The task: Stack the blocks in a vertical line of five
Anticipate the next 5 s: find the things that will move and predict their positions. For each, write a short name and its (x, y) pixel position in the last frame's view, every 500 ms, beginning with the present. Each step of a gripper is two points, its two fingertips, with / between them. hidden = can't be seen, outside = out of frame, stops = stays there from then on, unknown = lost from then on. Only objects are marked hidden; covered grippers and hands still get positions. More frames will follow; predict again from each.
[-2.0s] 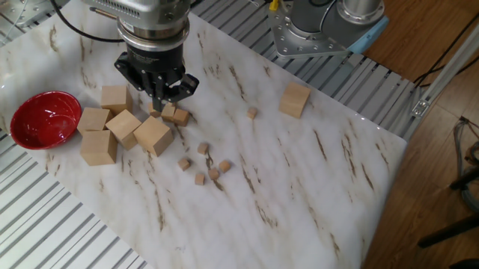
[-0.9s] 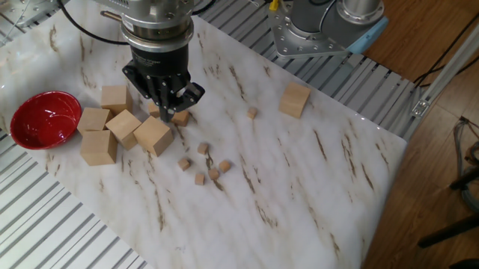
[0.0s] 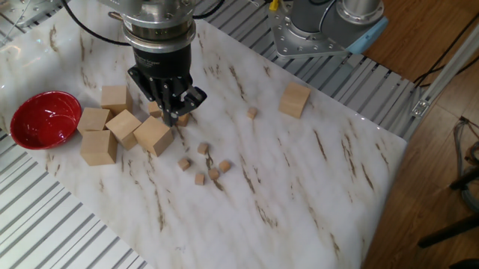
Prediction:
gripper: (173, 120)/(172, 120) (168, 116)/(167, 116) (166, 115)/(165, 115) (179, 122)/(179, 121) (187, 148)/(186, 148) (187, 166)/(186, 166) (197, 165)/(183, 159) (207, 168)/(182, 158) (202, 165)/(175, 157) (205, 171)/(184, 163) (207, 163)/(189, 157)

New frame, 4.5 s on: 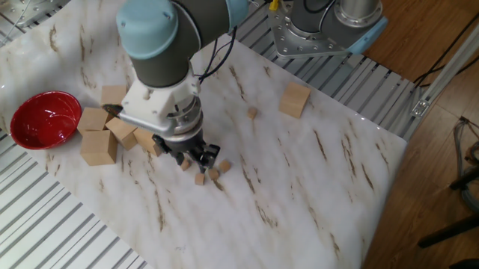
small wooden cube: hidden hidden (203, 149) (203, 149) (203, 148) (198, 143) (198, 143) (198, 143) (196, 143) (194, 143) (189, 147)
gripper: (205, 170)/(184, 163) (208, 162)/(190, 156) (208, 152)/(191, 147) (214, 153)/(200, 149) (209, 146)/(194, 143) (207, 144)/(191, 140) (204, 146)/(195, 144) (204, 147)/(196, 145) (203, 147)/(196, 146) (202, 145)/(194, 143) (197, 149)/(189, 147)

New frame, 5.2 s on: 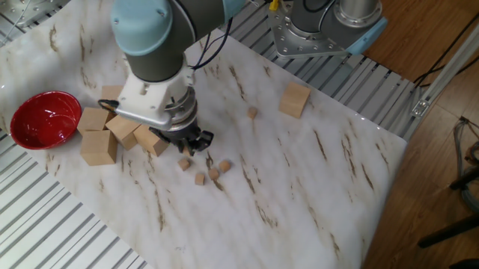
small wooden cube: (186, 150) (180, 160) (168, 163) (167, 167) (171, 165) (175, 163) (178, 161) stops
gripper: (193, 152)/(186, 150) (184, 161)/(181, 160) (170, 164)/(170, 164) (171, 168)/(171, 167) (172, 166)/(172, 166) (179, 163)/(179, 163) (182, 162)/(181, 162) (181, 161)/(180, 161) (182, 161)/(181, 161) (180, 160)/(180, 160) (178, 159)/(178, 159)

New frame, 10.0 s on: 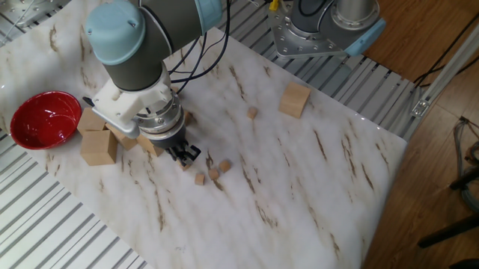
gripper: (186, 164)/(179, 160) (188, 164)/(179, 159) (188, 164)/(179, 158) (187, 163)/(178, 158) (188, 164)/(177, 158) (188, 165)/(177, 159) (187, 165)/(176, 158) (187, 164)/(175, 158) (190, 163)/(174, 155) (193, 158)/(176, 150) (191, 156)/(174, 148)

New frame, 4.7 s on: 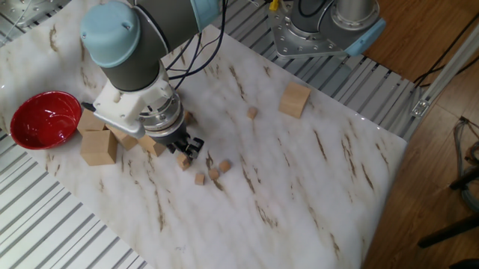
gripper: (193, 158)/(176, 150) (191, 155)/(173, 148) (190, 152)/(171, 144) (193, 153)/(176, 146) (200, 167)/(184, 159) (200, 179)/(186, 173) (203, 182)/(188, 177) (206, 183)/(191, 178) (205, 179)/(189, 175) stops

